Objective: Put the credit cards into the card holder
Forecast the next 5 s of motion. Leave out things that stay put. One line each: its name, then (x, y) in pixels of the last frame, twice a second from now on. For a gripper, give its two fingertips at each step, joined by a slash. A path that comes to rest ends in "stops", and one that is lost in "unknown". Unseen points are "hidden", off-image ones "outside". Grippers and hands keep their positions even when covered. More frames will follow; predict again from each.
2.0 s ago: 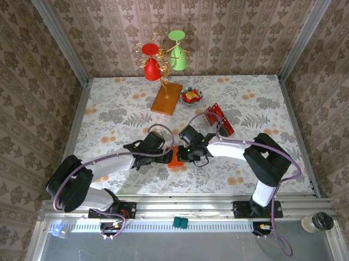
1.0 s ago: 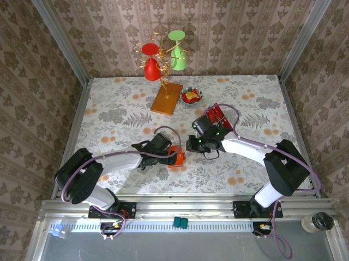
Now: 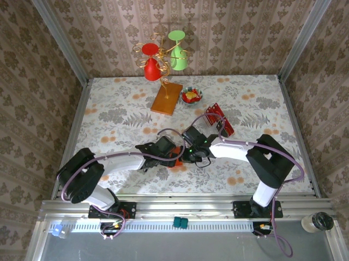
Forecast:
robot's right gripper: (180, 160)/(181, 160) (181, 161)/(182, 161) (181, 161)/(182, 161) (184, 157)/(187, 157) (184, 152)/(189, 152) (181, 153)/(186, 153) (184, 153)/(184, 153) (182, 153)/(182, 153) (180, 153)/(180, 153) stops

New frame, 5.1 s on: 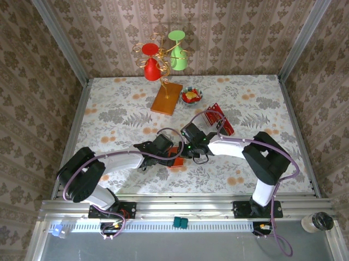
robot's left gripper: (153, 151)/(170, 157) (153, 151)/(170, 157) (152, 151)/(170, 157) (153, 152)/(170, 157) (151, 150)/(169, 155) (132, 132)/(153, 134) (111, 129)/(132, 130) (98, 128)/(118, 126) (101, 126)/(121, 124) (104, 125)/(124, 124) (104, 125)/(124, 125)
robot's right gripper: (179, 155)/(179, 155) (179, 155)/(180, 155) (180, 156)/(180, 156) (179, 155)/(180, 155) (181, 147)/(189, 149) (208, 127)/(225, 132) (229, 133)/(249, 138) (236, 127)/(257, 130) (242, 126)/(262, 129) (250, 125)/(270, 131) (244, 121)/(262, 126)

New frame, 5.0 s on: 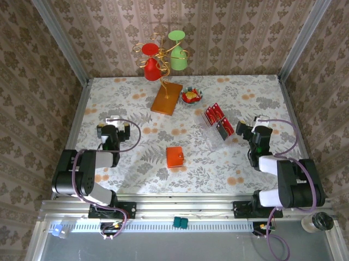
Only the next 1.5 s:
robot's right gripper: (243, 121)/(262, 126) (238, 122)/(256, 124) (234, 119)/(252, 120) (233, 120)/(251, 120)

